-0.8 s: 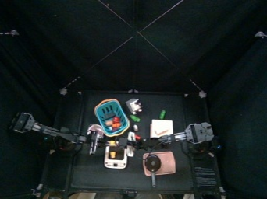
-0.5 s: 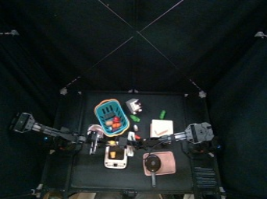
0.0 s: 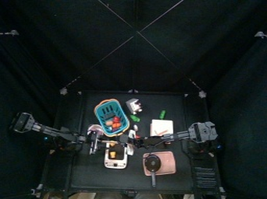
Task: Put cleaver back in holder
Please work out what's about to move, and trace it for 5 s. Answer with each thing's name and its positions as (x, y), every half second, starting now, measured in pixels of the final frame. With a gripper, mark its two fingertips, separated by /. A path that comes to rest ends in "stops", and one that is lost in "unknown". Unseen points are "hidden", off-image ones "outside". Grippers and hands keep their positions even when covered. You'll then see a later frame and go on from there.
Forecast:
toy cleaver: (112, 142) (117, 139) (121, 131) (125, 119) (129, 111) (133, 106) stops
robot's left gripper: (110, 141)/(108, 150) (110, 132)/(109, 141) (109, 126)/(109, 135) (107, 122)/(108, 132) (107, 124)/(107, 133) stops
robot's right gripper: (119, 144)/(120, 141) (125, 144)/(126, 140) (129, 139)/(131, 135) (132, 123)/(135, 121) (135, 116)/(137, 113) (138, 110)/(141, 108) stops

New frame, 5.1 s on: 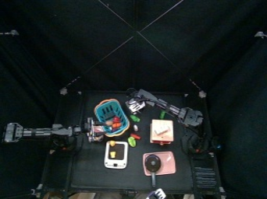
robot's left gripper: (107, 124)/(107, 134) (107, 124)/(107, 134) (107, 124)/(107, 134) (107, 124)/(107, 134) (107, 124)/(107, 134) (107, 124)/(107, 134) (107, 125)/(107, 134) (107, 125)/(107, 134) (107, 125)/(107, 134) (107, 130)/(106, 139) (107, 137)/(105, 147)
robot's right gripper: (139, 110)/(142, 108) (138, 111)/(141, 109) (138, 110)/(141, 108) (135, 109)/(139, 106) (134, 106)/(139, 103) (131, 104)/(135, 101) (131, 105)/(136, 102) (134, 111)/(139, 107) (142, 120)/(146, 116) (146, 129)/(150, 124) (146, 134)/(149, 129)

